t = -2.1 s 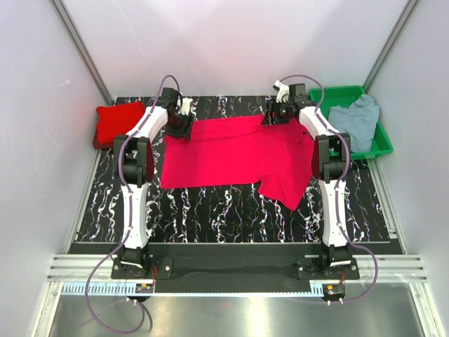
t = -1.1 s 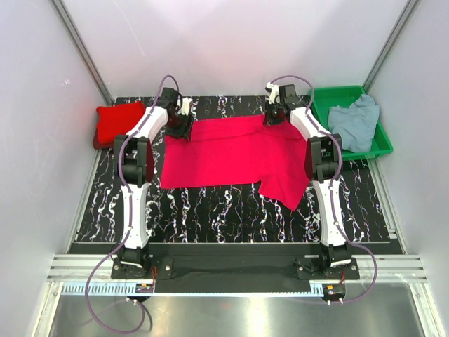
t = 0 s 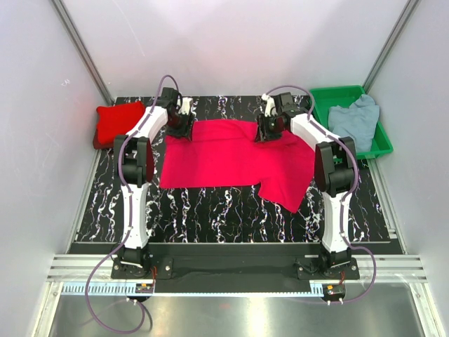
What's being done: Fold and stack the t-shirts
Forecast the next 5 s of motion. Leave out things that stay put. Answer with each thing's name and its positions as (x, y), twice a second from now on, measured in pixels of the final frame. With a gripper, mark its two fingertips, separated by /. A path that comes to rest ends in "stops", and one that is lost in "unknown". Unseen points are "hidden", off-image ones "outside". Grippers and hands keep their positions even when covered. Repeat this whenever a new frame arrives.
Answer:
robot's left gripper: (181, 139)/(191, 141) (181, 140)/(191, 141) (179, 143)/(191, 144) (174, 142)/(186, 143) (171, 141)/(183, 142) (182, 126)/(194, 126) (189, 139)/(200, 136) stops
robot's right gripper: (255, 141)/(263, 141) (263, 126)/(274, 125) (275, 125)/(285, 127) (280, 124)/(291, 127) (282, 124)/(293, 127) (271, 115)/(281, 116) (259, 127)/(268, 129) (255, 138)/(264, 140) (254, 151)/(264, 153) (262, 129)/(272, 130) (274, 135)/(285, 136)

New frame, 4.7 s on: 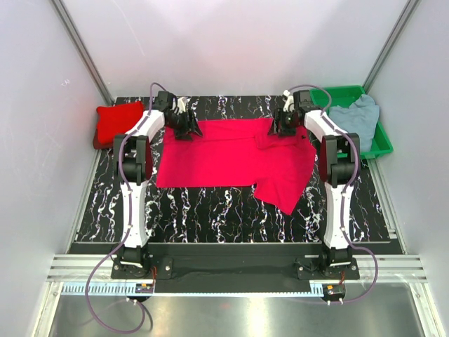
robot's left gripper: (192, 140)/(202, 137) (192, 140)/(202, 136) (192, 140)/(202, 136) (174, 137)/(190, 135) (149, 133)/(169, 134) (144, 164)/(157, 173) (144, 160)/(158, 169) (147, 159)/(160, 167) (148, 159)/(162, 167) (148, 159)/(162, 167) (147, 172)/(162, 176)
robot's right gripper: (269, 134)/(279, 135) (275, 140)/(286, 141) (281, 145)/(293, 147) (284, 127)/(295, 130) (294, 138)/(306, 136) (286, 196)/(290, 185) (283, 229)/(284, 217) (286, 229)/(287, 217) (286, 227)/(287, 216) (285, 218)/(286, 215) (287, 204)/(287, 204)

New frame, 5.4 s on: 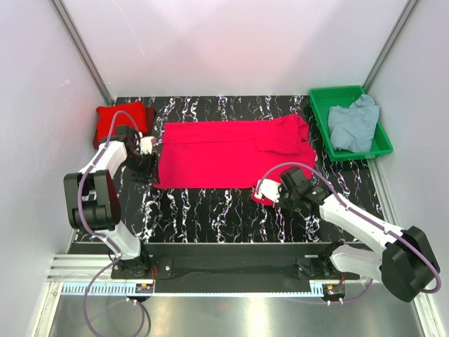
pink-red t-shirt: (240, 158) (240, 158) (240, 157) (238, 156) (235, 155) (234, 153) (236, 150) stops
robot's left gripper: (150, 185)/(160, 185) (153, 189)/(162, 188) (158, 187)/(158, 187) (154, 182)/(154, 182) (151, 178)/(151, 178) (147, 166)/(147, 166) (150, 159)/(150, 159) (153, 151)/(153, 151) (151, 147)/(156, 147) (152, 145)/(162, 144) (175, 160)/(184, 159)
robot's right gripper: (287, 200)/(287, 200) (287, 200)/(287, 200) (289, 199)/(289, 199) (296, 184)/(296, 184) (303, 177)/(303, 177) (302, 163)/(302, 163) (292, 135)/(292, 135) (287, 109)/(287, 109) (283, 114)/(283, 114) (280, 112)/(292, 105) (259, 136)/(267, 133)

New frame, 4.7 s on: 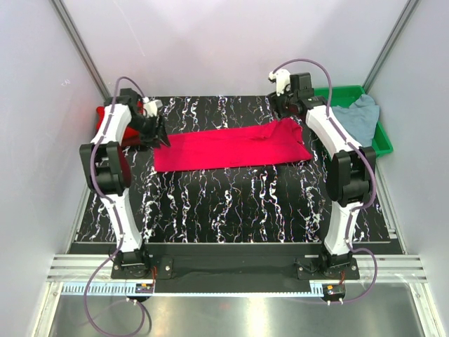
robot's left gripper: (161, 149)/(170, 148) (175, 159)/(184, 157) (175, 159)/(184, 157) (176, 159)/(184, 157) (176, 159)/(184, 158) (177, 159)/(186, 158) (177, 159)/(186, 158) (177, 159)/(186, 158) (176, 158)/(185, 157) (165, 139)/(180, 138) (165, 149)/(180, 149)
robot's right gripper: (273, 114)/(284, 108) (257, 140)/(265, 138) (251, 146)/(259, 144) (251, 126)/(260, 123) (250, 129)/(259, 125) (254, 131)/(263, 126) (259, 129)/(259, 129) (257, 118)/(257, 118) (242, 126)/(251, 120) (269, 117)/(280, 117) (268, 138)/(276, 143)

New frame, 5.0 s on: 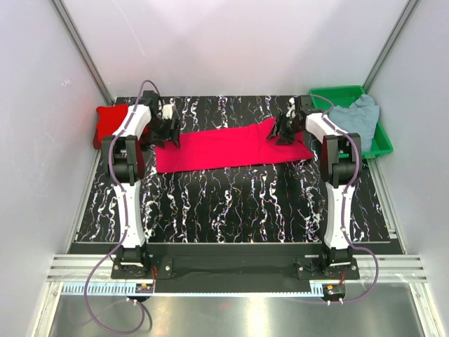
pink-red t-shirt: (237, 147) (233, 143) (232, 144) (230, 145) (230, 145) (231, 145) (233, 146) (241, 151) (243, 157) (244, 162) (241, 164)
robot's left gripper: (165, 149)/(180, 149) (166, 163)/(181, 164) (175, 160)/(192, 165) (151, 156)/(167, 157) (150, 163)/(166, 163) (155, 167)/(166, 167) (166, 173)/(166, 173) (193, 197)/(193, 197) (208, 214)/(208, 214) (217, 223)/(217, 223) (221, 221)/(222, 223)
robot's right gripper: (267, 139)/(276, 144) (265, 122)/(273, 127) (267, 116)/(274, 122) (279, 122)/(287, 130) (283, 131)/(291, 139) (285, 125)/(292, 131) (288, 126)/(288, 126) (285, 117)/(285, 117) (271, 116)/(271, 116) (263, 116)/(264, 116) (253, 112)/(258, 116)

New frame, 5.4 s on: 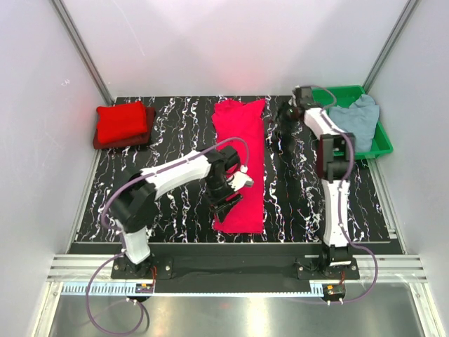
pink-red t-shirt: (239, 164) (239, 164) (239, 164) (239, 164) (239, 164) (239, 162) (239, 155) (240, 148) (239, 144) (239, 140) (239, 140)
robot's left gripper: (213, 212)/(221, 222) (197, 205)/(208, 209) (202, 219)/(212, 220) (210, 227)/(219, 228) (212, 226)/(220, 227) (217, 226)/(217, 226) (217, 205)/(217, 205) (219, 179)/(219, 179) (218, 160)/(218, 160) (218, 149)/(218, 149) (214, 148)/(222, 148)
robot's right gripper: (267, 122)/(276, 128) (273, 178)/(281, 186) (266, 208)/(273, 215) (258, 215)/(265, 221) (259, 225)/(262, 228) (260, 225)/(260, 225) (260, 200)/(260, 200) (269, 177)/(269, 177) (262, 155)/(262, 155) (257, 141)/(257, 141) (258, 143)/(258, 143)

